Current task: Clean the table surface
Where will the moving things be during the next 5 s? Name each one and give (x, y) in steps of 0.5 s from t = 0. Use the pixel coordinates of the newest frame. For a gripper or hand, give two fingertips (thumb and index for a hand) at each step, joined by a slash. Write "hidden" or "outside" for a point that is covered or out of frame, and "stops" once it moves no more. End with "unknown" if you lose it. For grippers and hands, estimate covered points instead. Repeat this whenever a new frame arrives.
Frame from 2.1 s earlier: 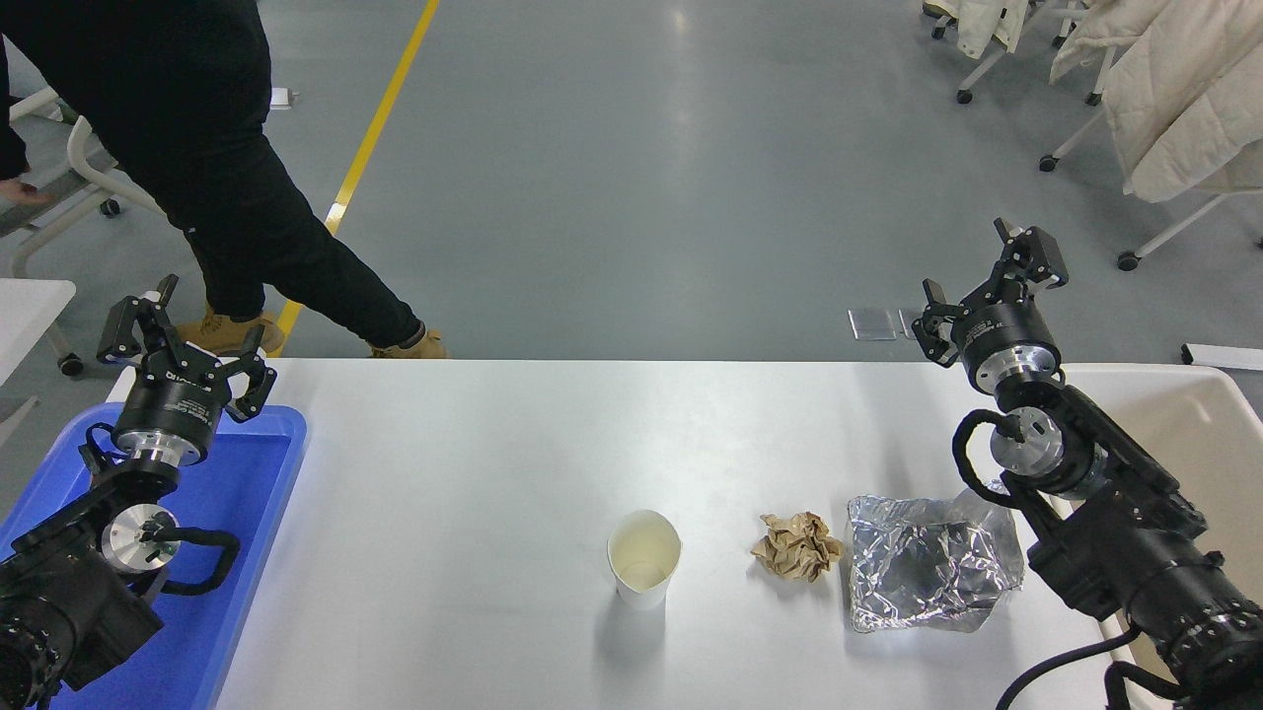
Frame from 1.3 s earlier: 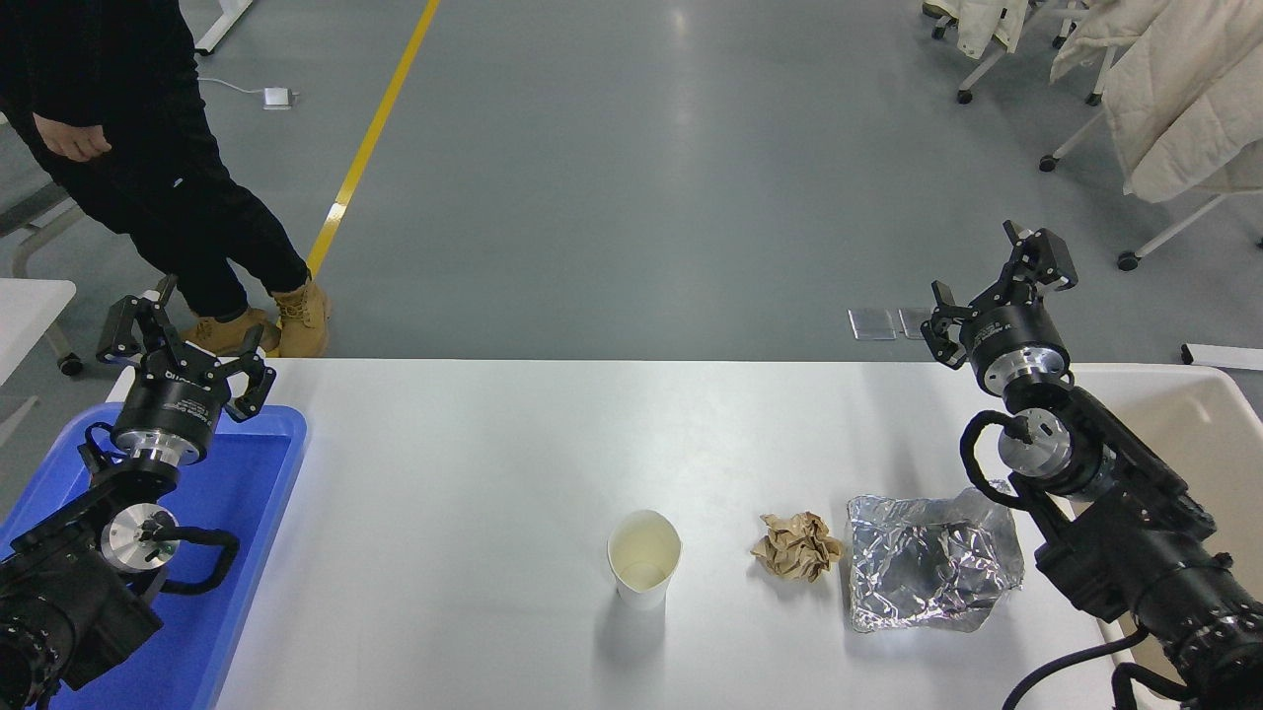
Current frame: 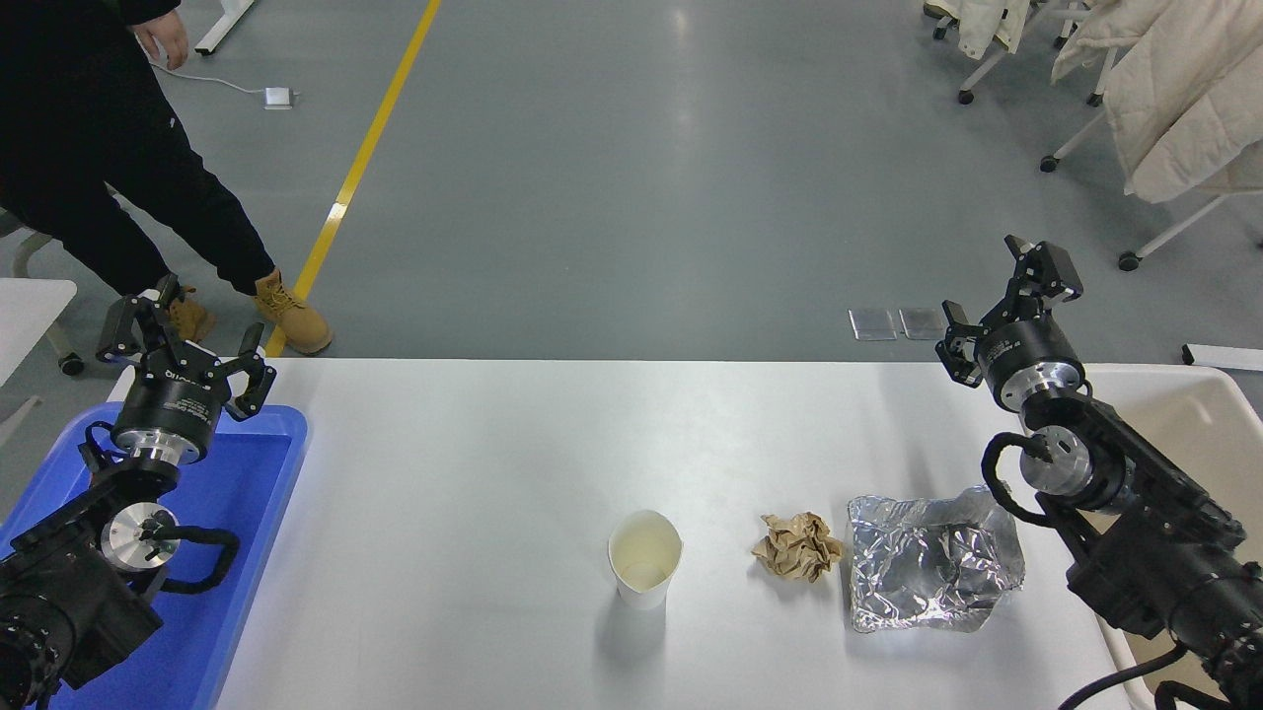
human hand on the right: (152, 55)/(174, 67) (162, 57)/(181, 71) (180, 54)/(200, 68) (193, 49)/(213, 64) (202, 47)/(220, 60) (194, 50)/(214, 64) (178, 43)/(196, 52) (144, 17)/(157, 20) (133, 5)/(137, 16) stops
robot's right gripper: (1017, 234)/(956, 293) (985, 235)/(956, 304) (944, 284)/(970, 339) (958, 405)/(1019, 422) (1002, 520)/(1069, 518) (961, 530)/(1021, 528) (870, 520)/(928, 523) (737, 550)/(794, 566) (650, 559)/(708, 579) (618, 545)/(677, 566) (608, 555)/(656, 569)

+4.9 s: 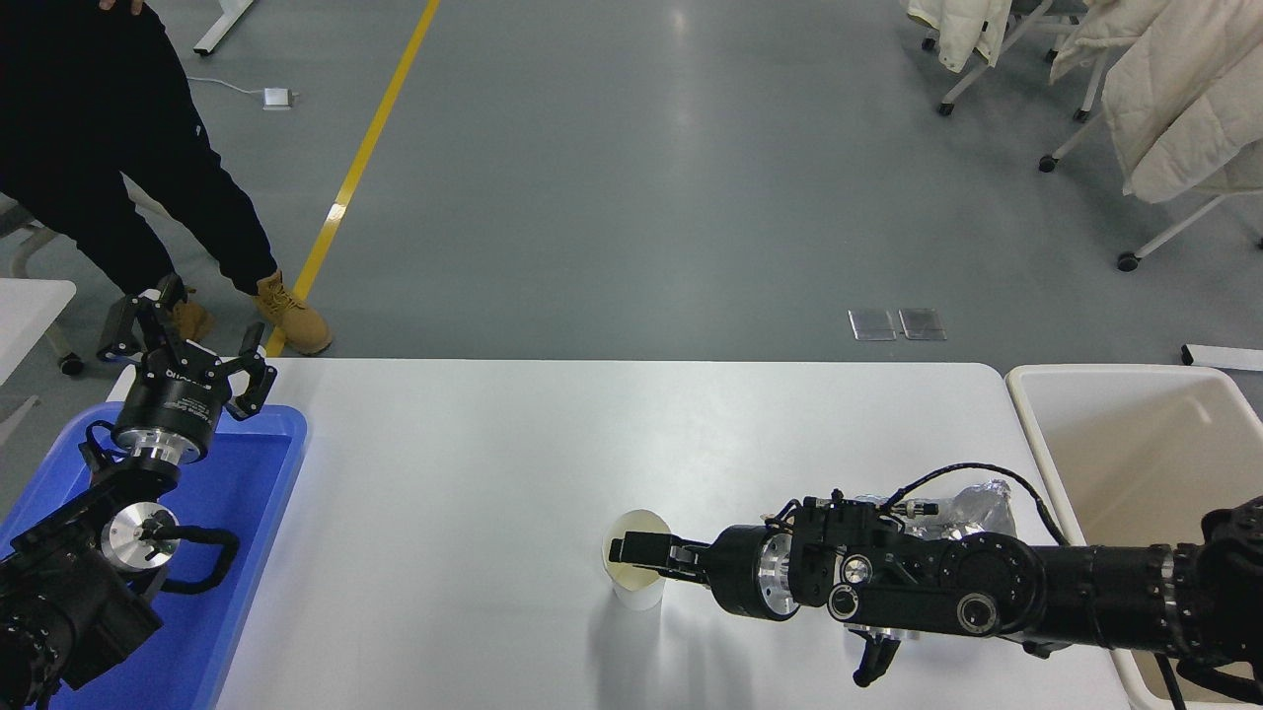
white paper cup: (639, 556) (626, 560) (622, 568) (683, 528) (813, 484) (976, 406) (1055, 381) (1114, 376) (1152, 410) (1180, 460) (1185, 487)
robot's right gripper: (608, 553)/(657, 568) (626, 568)/(629, 568) (637, 569)/(637, 569) (693, 533)/(693, 533) (826, 480)/(826, 480) (983, 404)/(983, 404) (1063, 372)/(1063, 372) (1144, 359)/(1144, 359) (1167, 409)/(1167, 409) (1197, 474)/(1197, 474) (1185, 463)/(1240, 532)

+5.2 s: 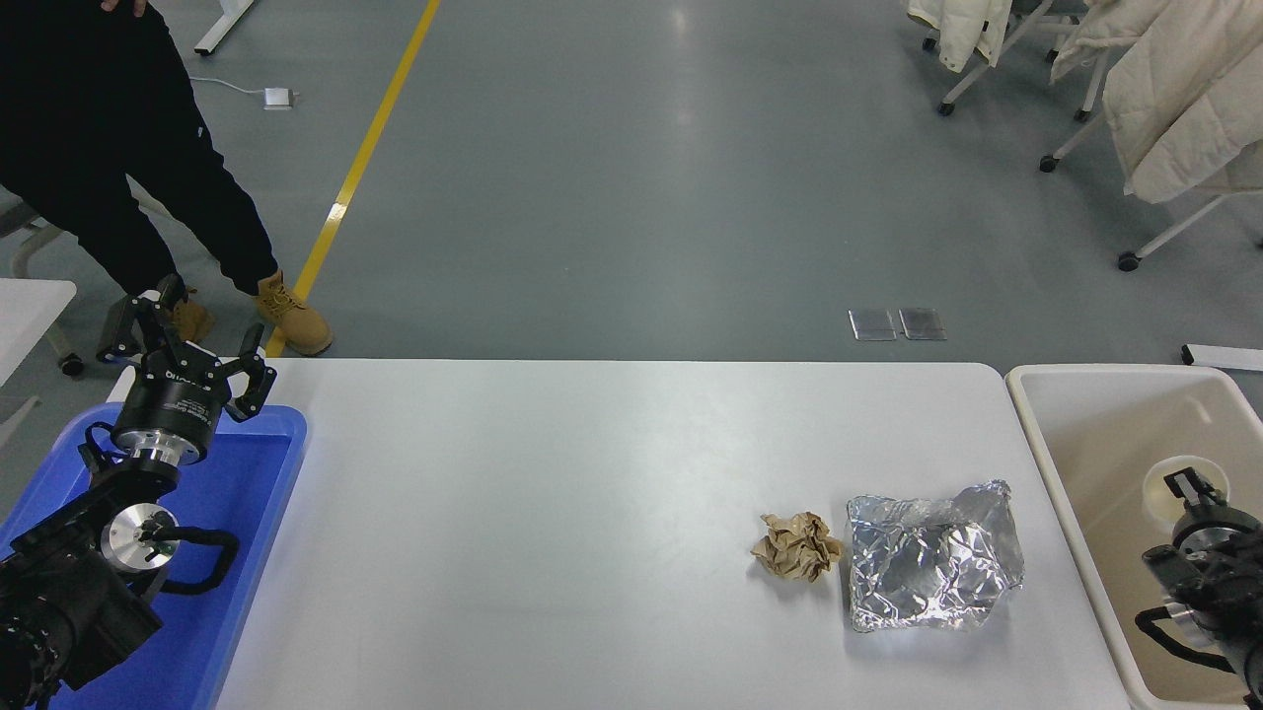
human hand on the right: (134, 4)/(138, 16) (136, 4)/(140, 14) (138, 4)/(141, 14) (139, 3)/(143, 11) (140, 2)/(144, 10) (138, 3)/(142, 12) (136, 4)/(140, 14) (136, 4)/(140, 14) (138, 4)/(142, 14) (134, 8)/(142, 16) (125, 47)/(152, 55)
robot's right gripper: (1191, 464)/(1244, 534) (1212, 439)/(1261, 510) (1223, 339)/(1240, 416) (1086, 276)/(1071, 352) (981, 274)/(946, 345) (934, 294)/(891, 359) (932, 283)/(886, 348) (894, 296)/(897, 359) (918, 406)/(974, 420) (998, 510)/(1067, 504) (990, 539)/(1060, 532)

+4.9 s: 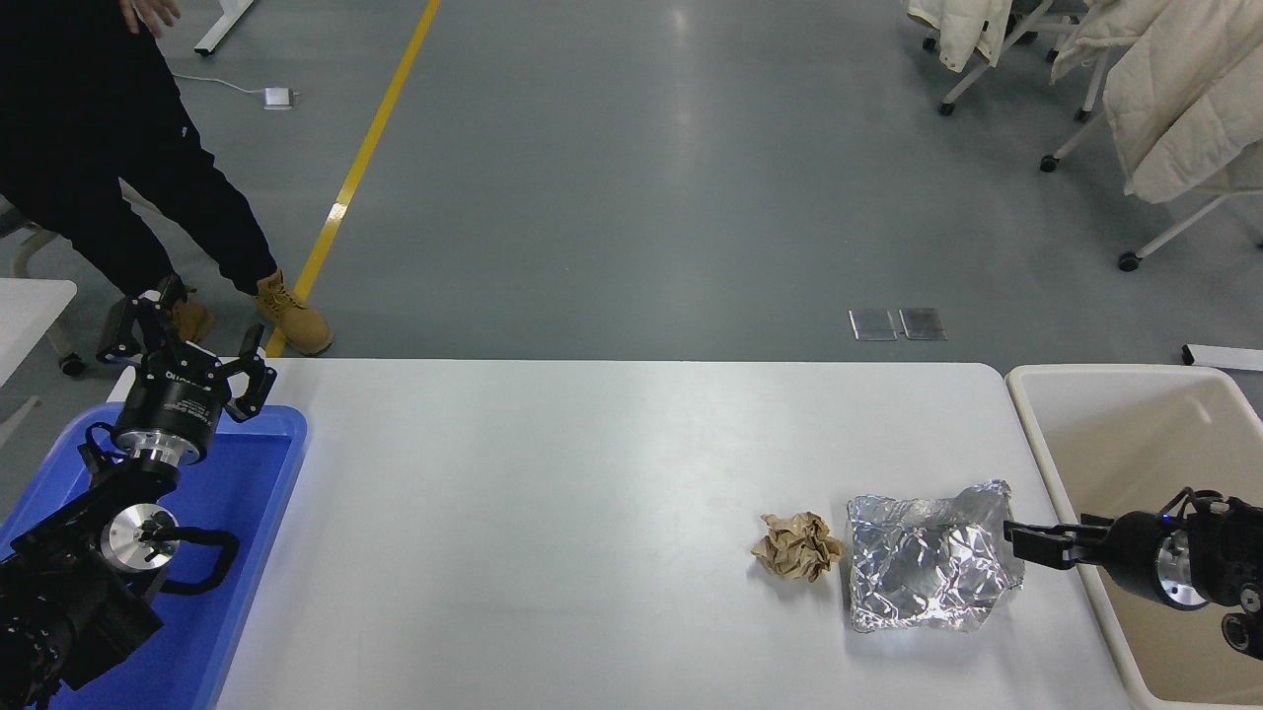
crinkled silver foil bag: (933, 560) (941, 564) (956, 568) (995, 541) (1075, 480) (1151, 403) (1181, 380) (1193, 388) (1174, 448) (1165, 453) (1162, 523)
human hand on the right: (134, 30)/(158, 34) (79, 105)/(108, 121) (39, 140)/(65, 154) outside outside outside outside outside outside outside outside
robot's right gripper: (997, 535)/(1067, 528) (973, 551)/(1020, 546) (992, 567)/(992, 567) (1024, 536)/(1024, 536) (1119, 478)/(1119, 478) (1255, 389)/(1255, 389) outside outside outside (1252, 489)/(1252, 489) (1246, 489)/outside

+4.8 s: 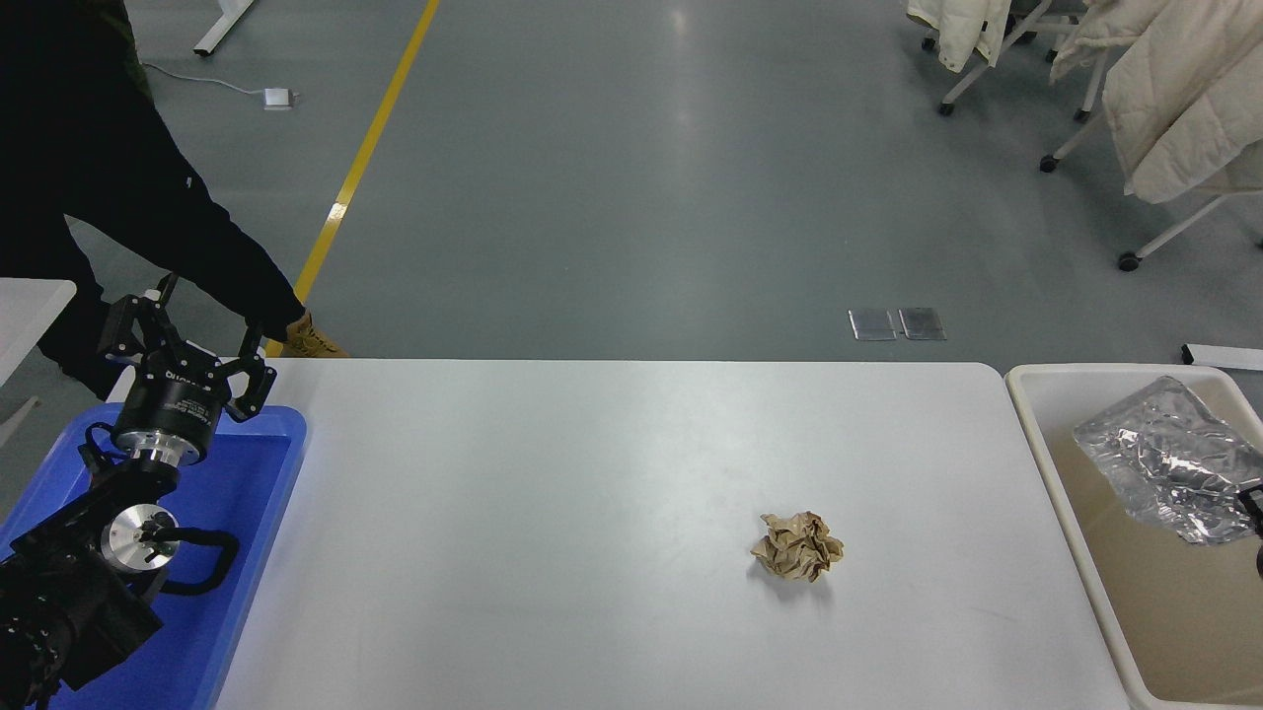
crinkled silver foil bag: (1172, 460) (1151, 598) hidden hidden hidden hidden hidden hidden hidden hidden hidden
human hand on the left: outside (22, 37)/(30, 47) outside outside outside outside outside outside (57, 20)/(59, 39) outside outside
human hand on the right: outside (38, 41)/(49, 45) (12, 40)/(28, 43) (0, 20)/(18, 26) outside (0, 6)/(14, 12) outside outside (109, 33)/(119, 45) (255, 47)/(272, 57) outside
robot's right gripper: (1259, 506)/(1259, 506) (1261, 488)/outside outside (1261, 316)/(1247, 393) (1108, 235)/(1063, 308) (1016, 231)/(956, 293) (994, 257)/(935, 315) (991, 259)/(932, 316) (1016, 266)/(957, 325) (924, 317)/(929, 378) (842, 477)/(896, 516)

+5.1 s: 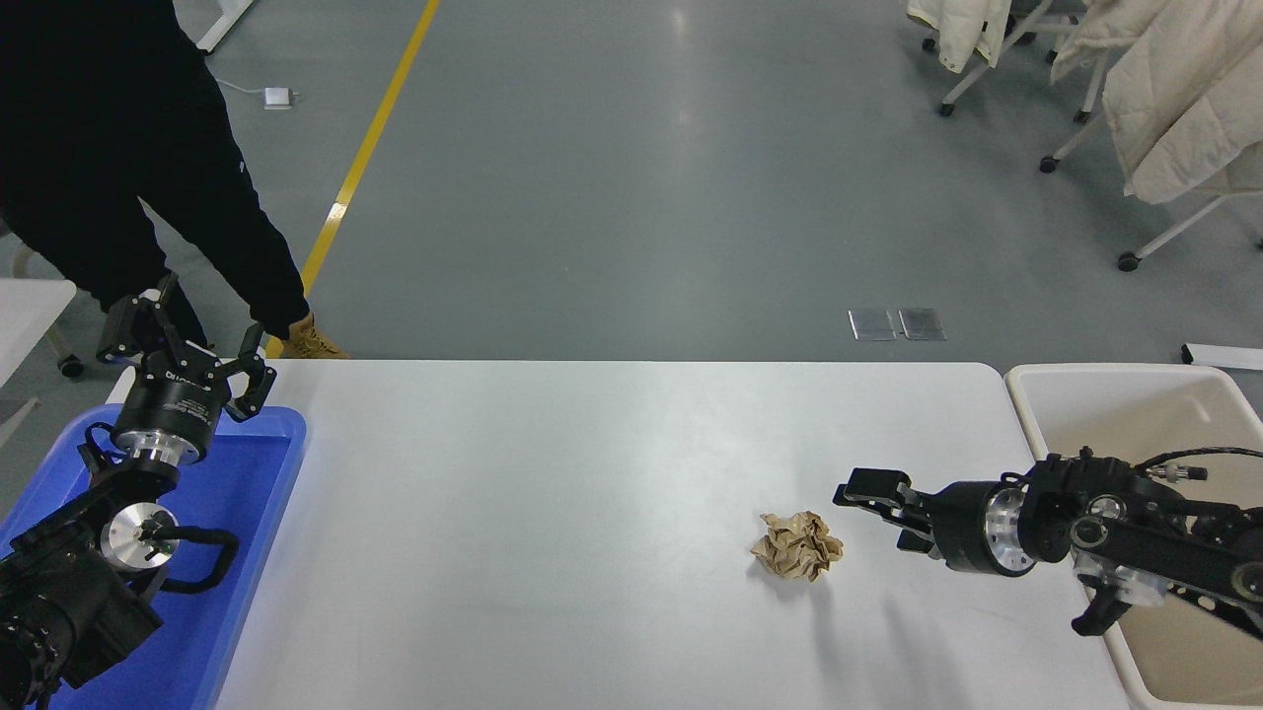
crumpled brown paper ball: (797, 546) (797, 546) (797, 546) (794, 546) (785, 542) (774, 546) (839, 523) (985, 480) (1139, 426) (1199, 403) (1190, 449)
human hand on the right: outside outside outside outside outside outside outside outside (207, 43)/(225, 63) (164, 2)/(178, 9) (220, 29)/(230, 43)
robot's right gripper: (832, 492)/(889, 534) (797, 493)/(841, 559) (807, 496)/(841, 568) (781, 501)/(809, 569) (784, 536)/(785, 539) (774, 547)/(774, 547) (831, 526)/(831, 526) (989, 478)/(989, 478) (1140, 425)/(1140, 425) (1203, 404)/(1203, 404) (1196, 446)/(1196, 446)

